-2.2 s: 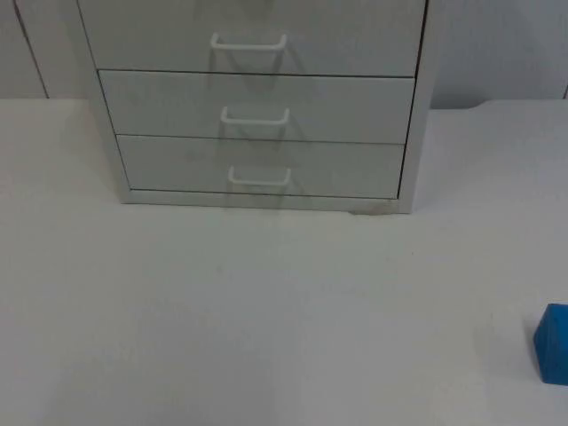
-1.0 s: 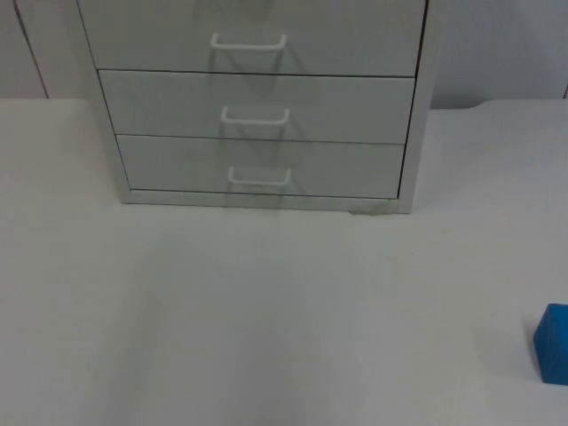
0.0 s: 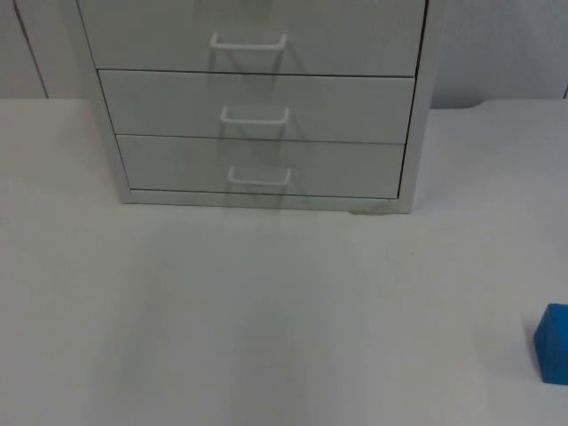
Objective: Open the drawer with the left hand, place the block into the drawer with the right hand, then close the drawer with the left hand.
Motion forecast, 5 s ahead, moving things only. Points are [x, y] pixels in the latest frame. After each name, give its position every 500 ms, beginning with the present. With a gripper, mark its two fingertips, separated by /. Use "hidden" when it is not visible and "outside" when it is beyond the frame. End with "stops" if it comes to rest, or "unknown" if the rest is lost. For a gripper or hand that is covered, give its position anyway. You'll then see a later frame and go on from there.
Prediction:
left gripper: outside outside outside [32, 89]/[88, 166] [101, 56]/[148, 146] [170, 23]/[207, 126] [201, 27]/[230, 139] [192, 86]/[215, 198] [214, 125]/[232, 234] [238, 137]/[252, 243] [257, 137]/[268, 239]

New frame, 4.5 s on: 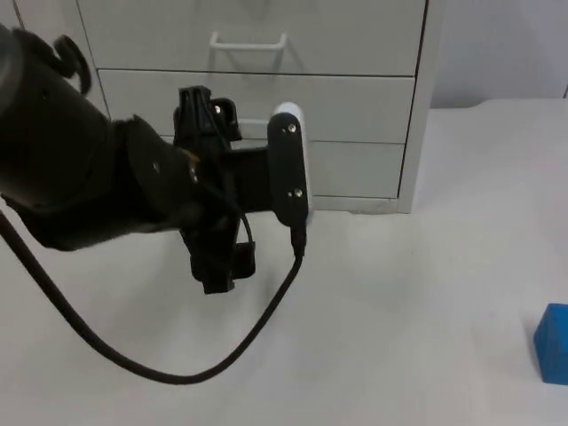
white drawer with handle: [260, 167] [260, 167] [260, 167] [260, 167] [260, 167] [260, 167] [260, 168] [259, 174] [255, 201] [253, 212] [251, 219]
left gripper: [238, 137]/[252, 243] [257, 137]/[268, 239] [263, 144]/[273, 234] [265, 154]/[276, 229] [263, 165]/[270, 213] [257, 176]/[260, 192] [257, 181]/[258, 189] [255, 193]/[256, 202] [248, 251]/[249, 260] [245, 276]/[246, 286] [242, 291]/[243, 300]

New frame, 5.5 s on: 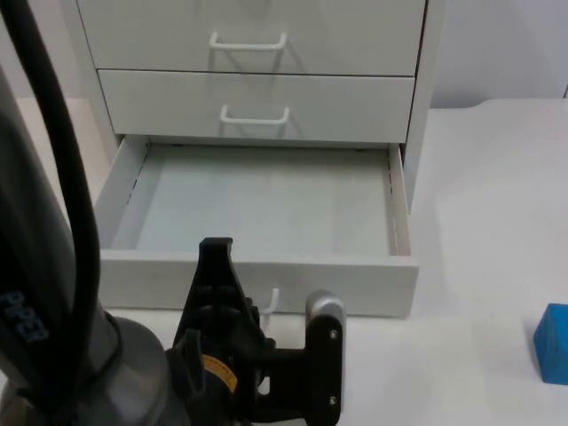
left gripper: [240, 305]/[240, 315] [234, 286]/[237, 349] [242, 248]/[260, 370] [258, 109]/[298, 243] [241, 6]/[295, 109] [200, 0]/[255, 55] outside outside outside outside outside

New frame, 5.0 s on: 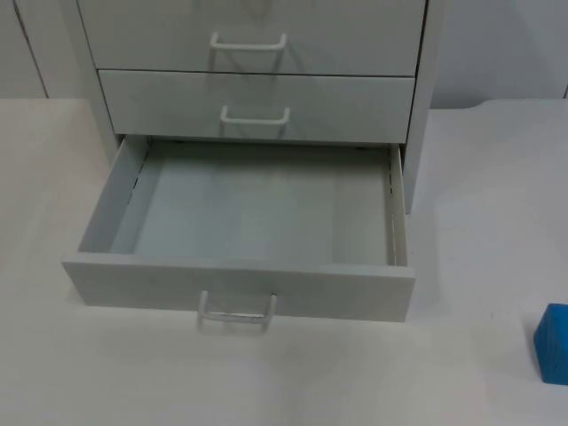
blue block: [563, 344] [563, 344] [563, 344] [563, 344] [563, 344] [561, 342] [549, 239] [535, 111] [390, 65] [307, 138] [263, 198]
right gripper: outside outside outside [524, 279]/[566, 280] [514, 320]/[566, 322] [534, 337]/[566, 338] [532, 244]/[561, 226] [522, 124]/[552, 84] [379, 82]/[407, 41] [290, 151]/[320, 117] [246, 211]/[276, 180]

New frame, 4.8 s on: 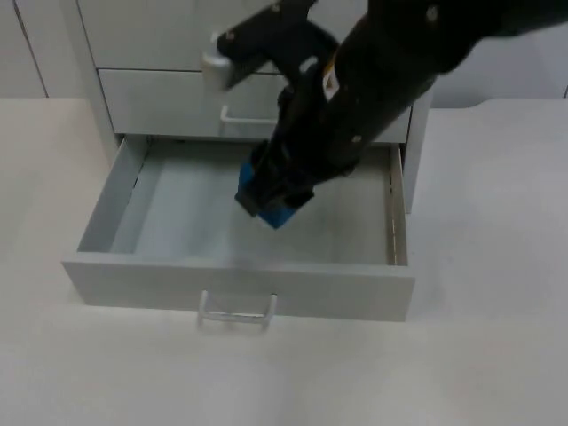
blue block: [272, 192] [248, 209] [244, 215] [245, 225] [244, 230] stops
right gripper: [256, 204]/[286, 173] [232, 222]/[261, 191] [228, 228]/[258, 198] [223, 238]/[266, 198] [206, 195]/[274, 138] [191, 98]/[271, 37] outside outside outside outside outside

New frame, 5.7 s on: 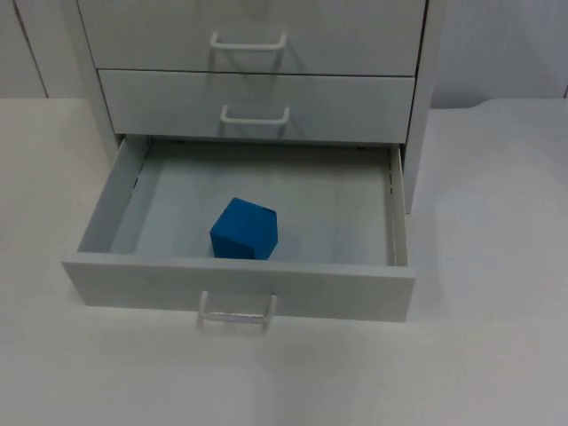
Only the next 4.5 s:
left gripper: outside outside [94, 34]/[147, 99] [122, 132]/[156, 215] [154, 238]/[159, 251] [177, 295]/[179, 306] [190, 308]/[192, 318] [203, 320]/[204, 330] [217, 319]/[218, 329] [231, 310]/[232, 320]

